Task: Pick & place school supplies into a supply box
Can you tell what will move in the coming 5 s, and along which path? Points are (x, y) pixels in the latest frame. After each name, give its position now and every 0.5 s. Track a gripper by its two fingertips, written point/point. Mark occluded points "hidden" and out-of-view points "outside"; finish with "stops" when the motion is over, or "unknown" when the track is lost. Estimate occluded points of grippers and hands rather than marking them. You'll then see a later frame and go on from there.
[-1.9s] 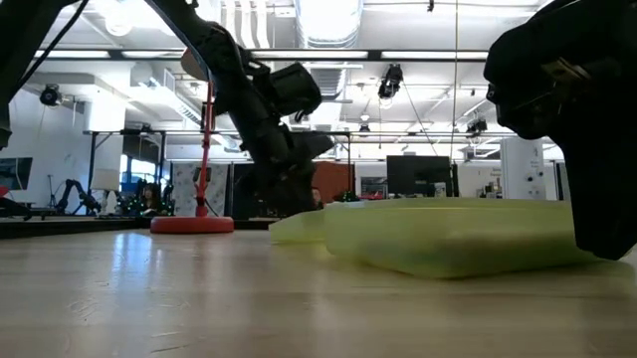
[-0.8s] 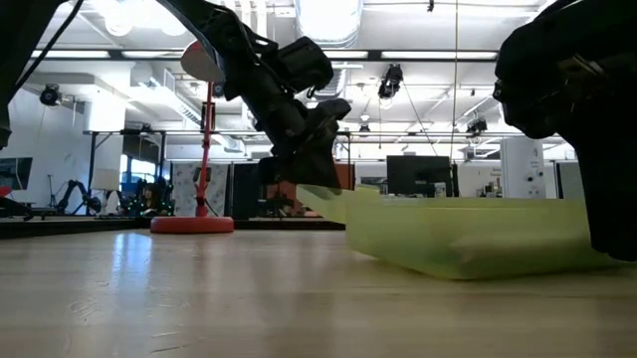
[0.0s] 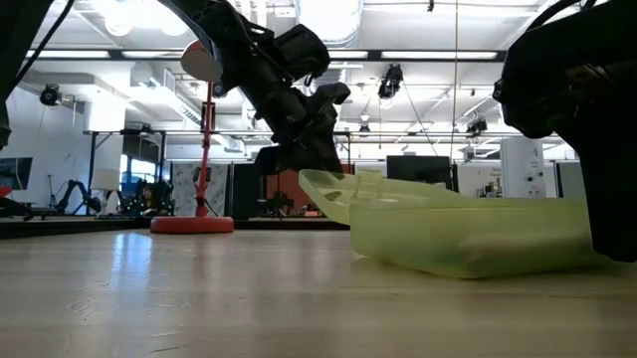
translucent yellow-green supply box: (476, 228) (466, 218) (450, 201) (431, 185) (430, 183) (430, 185) (429, 198) (435, 221) stops
robot's left gripper: (334, 184)/(342, 177) (340, 159)/(347, 150) (354, 125)/(361, 114) (368, 100)/(375, 86) (376, 85)/(385, 69) (385, 86)/(394, 69) (396, 116)/(407, 98) (398, 206)/(412, 192) (410, 183)/(423, 167) (427, 8)/outside (369, 5)/outside
robot's right gripper: (602, 253)/(611, 256) (592, 255)/(601, 257) (543, 249)/(550, 251) (507, 244)/(513, 245) (496, 240)/(502, 242) (477, 210)/(481, 211) (528, 155)/(529, 159) (600, 145)/(604, 150) (548, 144)/(553, 148) (513, 61)/(516, 67) (539, 72)/(541, 77)

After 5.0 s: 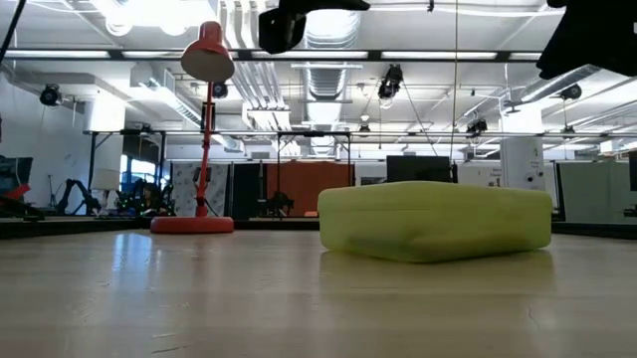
robot's left gripper: (369, 5)/outside outside outside (227, 24)/(220, 9) (175, 50)/(167, 36) (178, 66)/(172, 52) (185, 114)/(181, 102) (182, 152)/(179, 142) (177, 181)/(175, 172) (170, 201)/(169, 193) (168, 208)/(166, 200)
robot's right gripper: (539, 72)/(541, 77) (549, 19)/(549, 27) outside/(483, 8) (473, 40)/(471, 47) (485, 60)/(484, 67) (497, 86)/(495, 93) (495, 98)/(493, 104) stops

